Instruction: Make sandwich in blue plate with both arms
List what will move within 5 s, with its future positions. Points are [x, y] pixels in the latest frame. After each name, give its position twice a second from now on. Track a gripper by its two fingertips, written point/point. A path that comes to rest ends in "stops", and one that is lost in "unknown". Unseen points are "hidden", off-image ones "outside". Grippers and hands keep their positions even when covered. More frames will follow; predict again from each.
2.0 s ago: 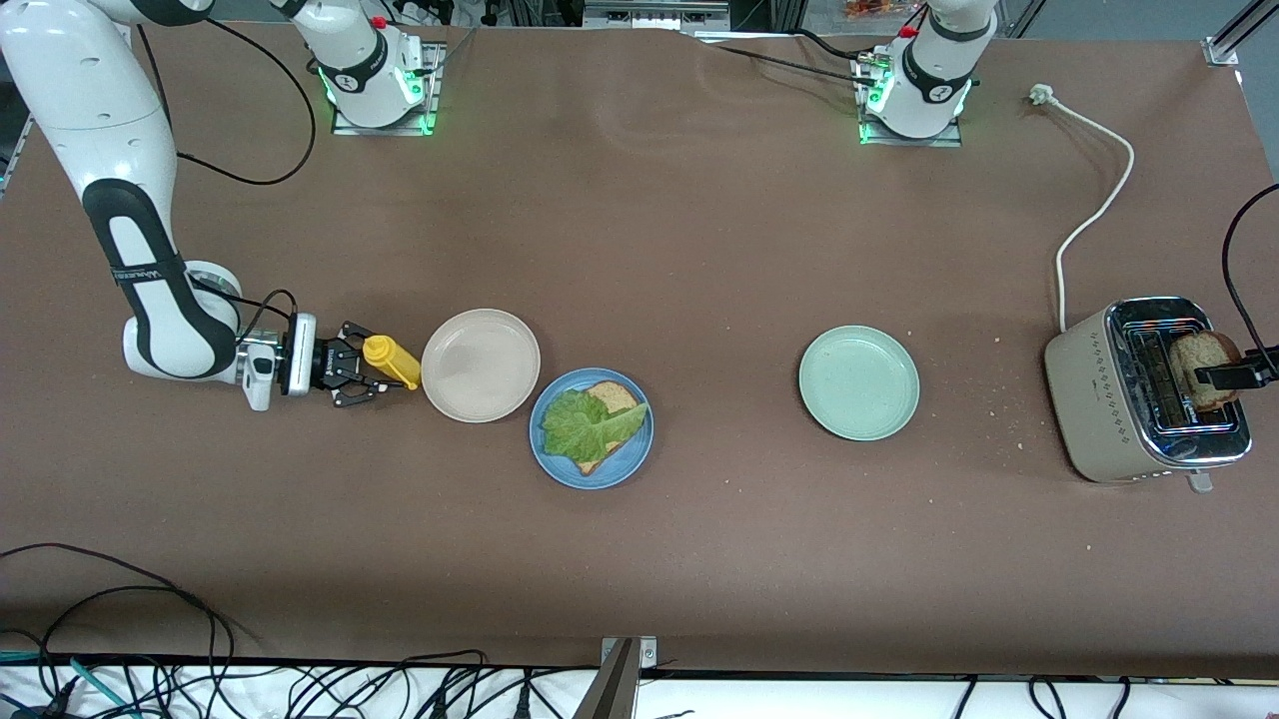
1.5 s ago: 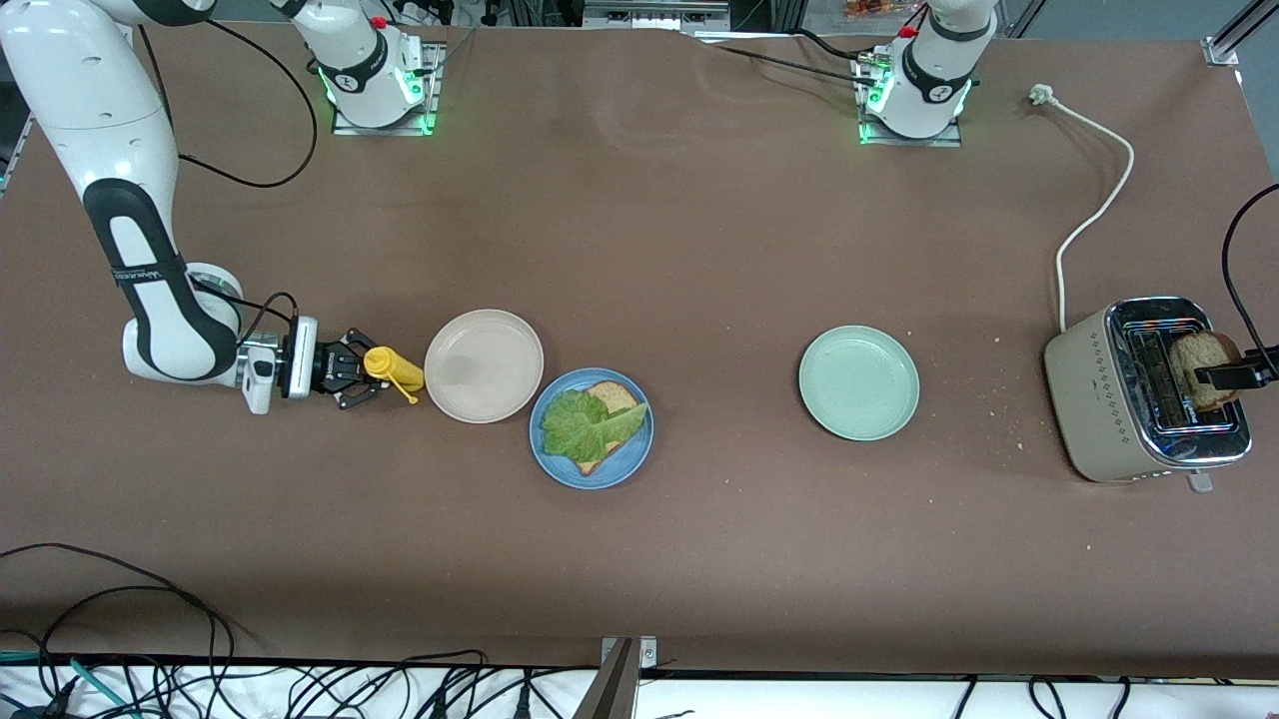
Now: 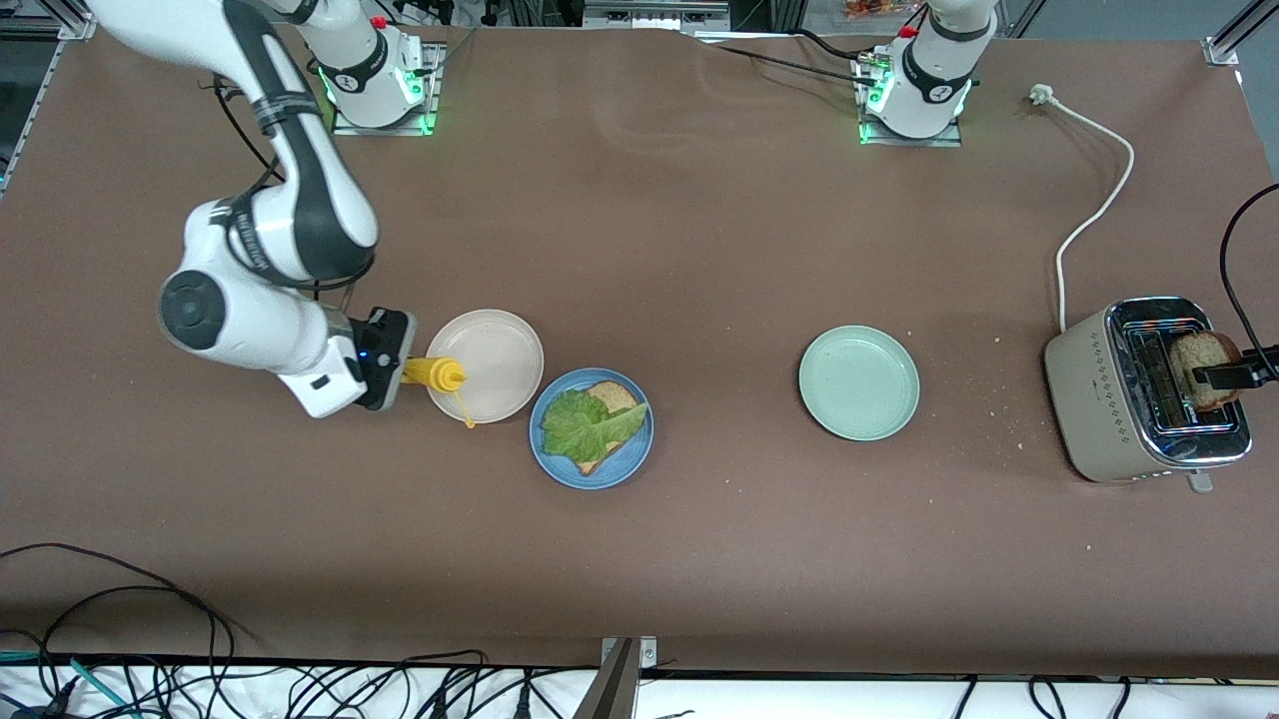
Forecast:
yellow mustard bottle: [432, 373] [492, 366] [500, 360] [511, 374] [510, 392] [491, 410] [479, 422] [475, 431] [466, 433] [469, 408] [447, 387]
toasted bread slice: [1205, 372] [1205, 372] [1205, 372] [1202, 372] [1214, 361] [1236, 330] [1241, 307] [1233, 303] [1202, 304] [1118, 310] [1011, 322]
robot's left gripper: [1199, 374]/[1246, 358] [1199, 374]/[1244, 358] [1202, 372]/[1233, 361] [1209, 368]/[1216, 366] [1229, 363]/[1237, 361] outside outside outside [1268, 287]/[1274, 286] [1174, 297]/[1180, 296] [1049, 299]/[1054, 296]
robot's right gripper: [401, 370]/[404, 361] [435, 363]/[439, 354] [457, 358]/[459, 350] [476, 366]/[478, 359] [479, 386]/[481, 380] [444, 410]/[445, 404] [431, 423]/[432, 416] [437, 425]/[438, 419] [420, 442]/[423, 436] [430, 401]/[436, 394] [418, 378]/[423, 370]

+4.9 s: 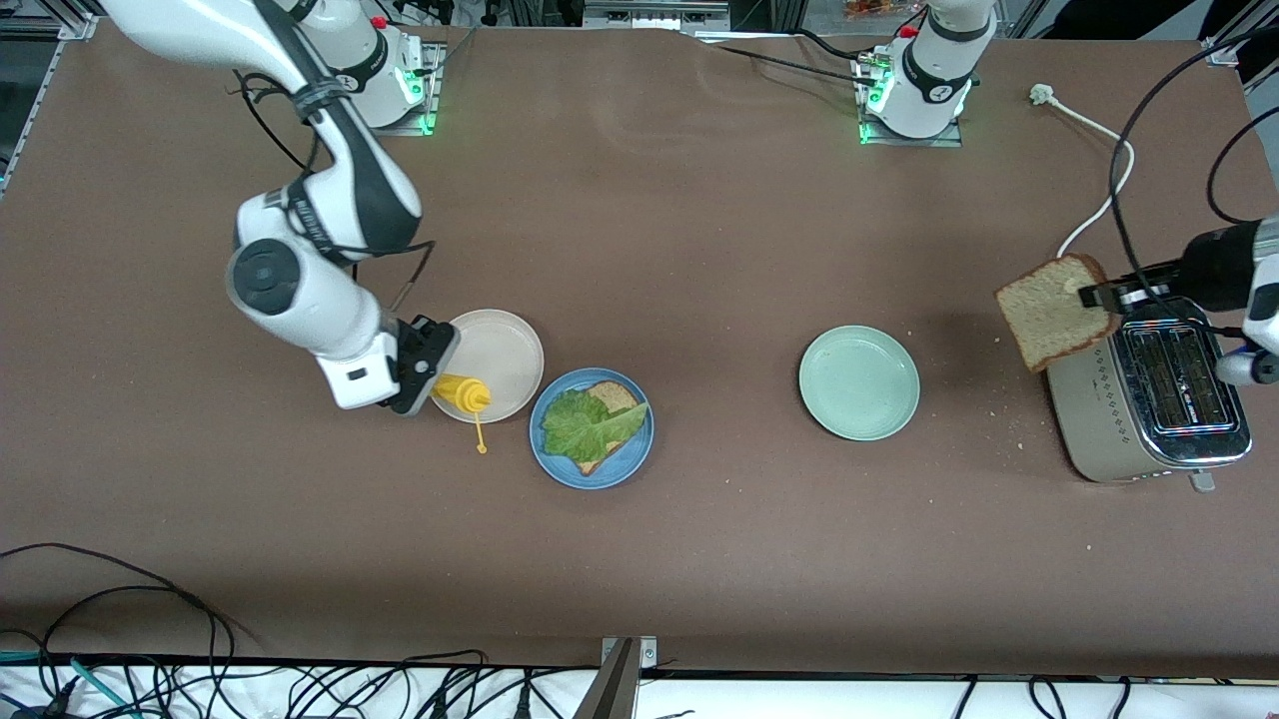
yellow mustard bottle: [460, 391] [417, 375] [376, 370] [392, 370] [390, 375] [384, 374] stops
toasted bread slice: [1053, 312] [910, 347] [772, 406] [659, 427] [611, 421] [580, 419] [567, 421] [564, 422] [571, 431] [583, 438] [586, 434]
robot's left gripper: [1085, 296]/[1090, 294] [932, 328]/[937, 325] [785, 389]/[789, 385] [666, 408]/[669, 405] [599, 399]/[603, 396] [582, 403]/[585, 400] [571, 402]/[574, 400] [571, 400]/[574, 398] [589, 415]/[593, 412] [601, 420]/[606, 416] [607, 411]/[617, 402]
robot's right gripper: [424, 383]/[430, 375] [404, 368]/[407, 359] [375, 363]/[375, 354] [396, 366]/[396, 358] [396, 371]/[396, 365] [392, 383]/[391, 375] [380, 407]/[379, 365] [351, 419]/[351, 367] [314, 435]/[315, 383] [273, 447]/[281, 391] [241, 429]/[265, 372]

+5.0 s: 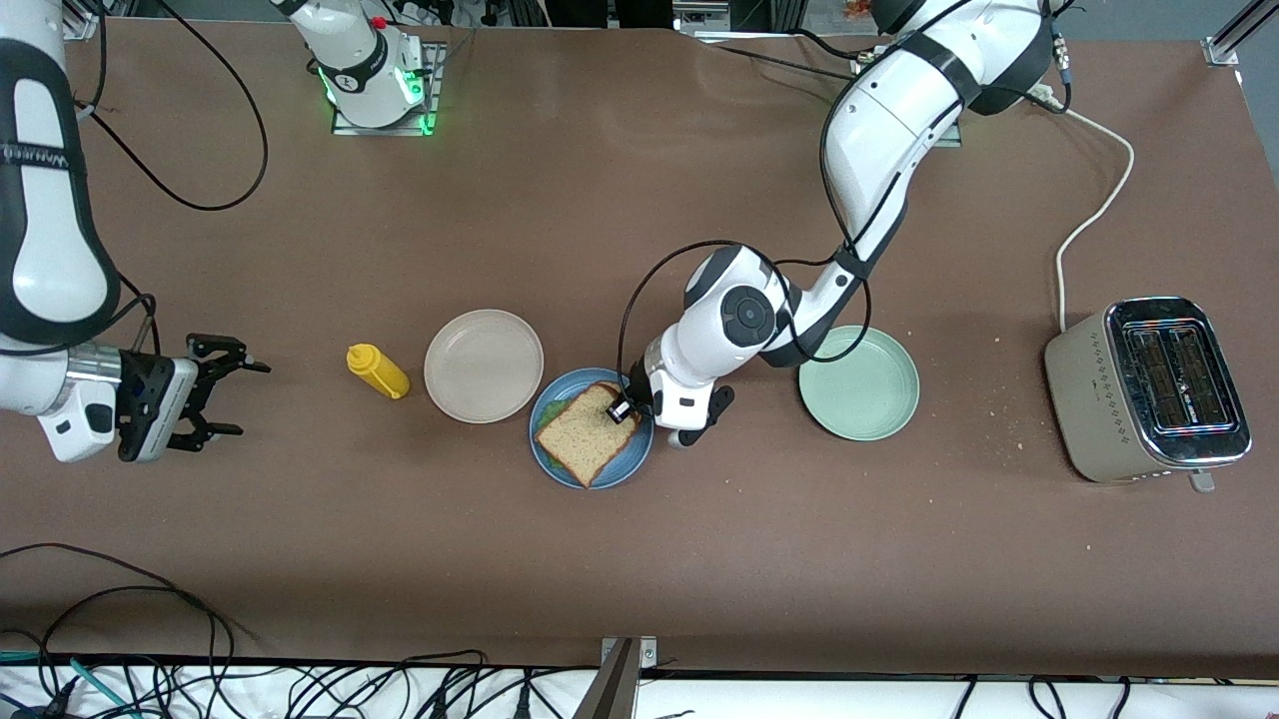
robot's left gripper: [607, 411]/[617, 402] [603, 408]/[631, 383] [608, 397]/[646, 364] [632, 395]/[671, 359] [711, 389]/[756, 349] [859, 388]/[913, 352] [978, 394]/[1044, 372] [1041, 395]/[1114, 385] [1071, 393]/[1143, 382] [1059, 383]/[1130, 379] [1063, 379]/[1133, 377]
robot's right gripper: [240, 426]/[266, 370] [217, 382]/[267, 339] [209, 338]/[278, 316] [104, 319]/[182, 312] [129, 316]/[204, 313] [108, 315]/[187, 313] stops

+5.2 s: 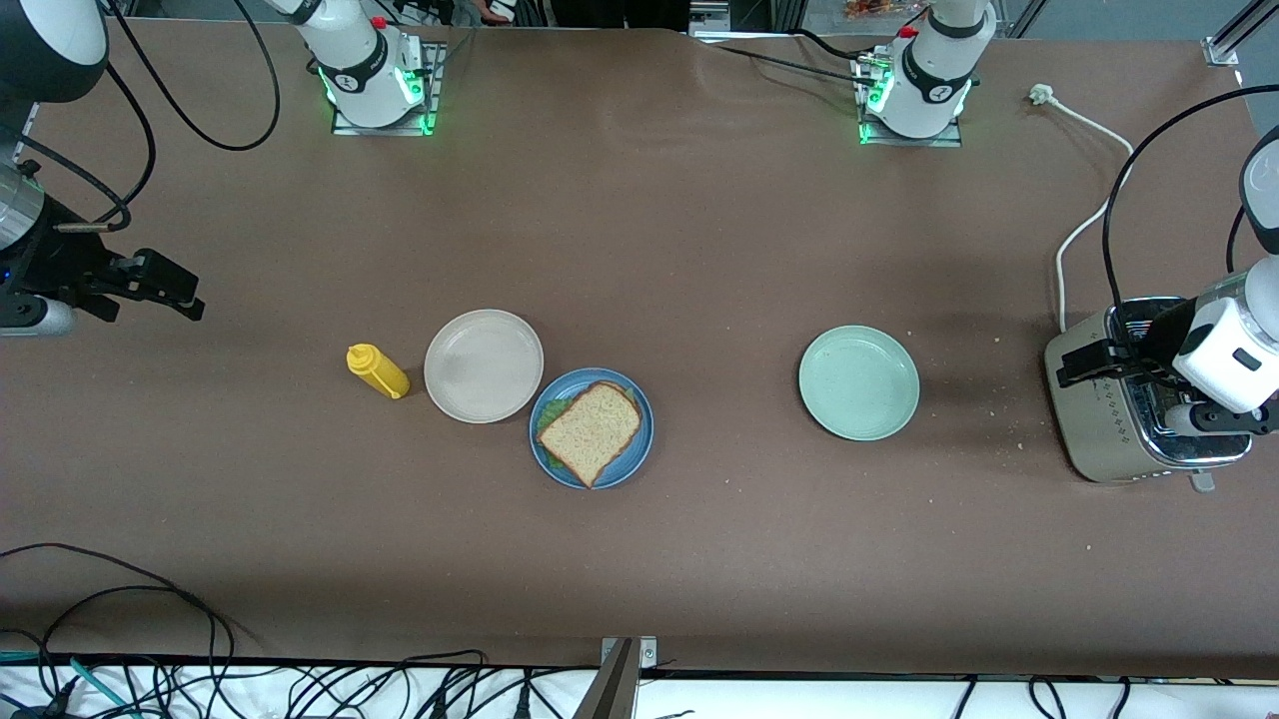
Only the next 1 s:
robot's right gripper: [118, 315]/[196, 313] [117, 314]/[196, 313] [93, 284]/[175, 284]

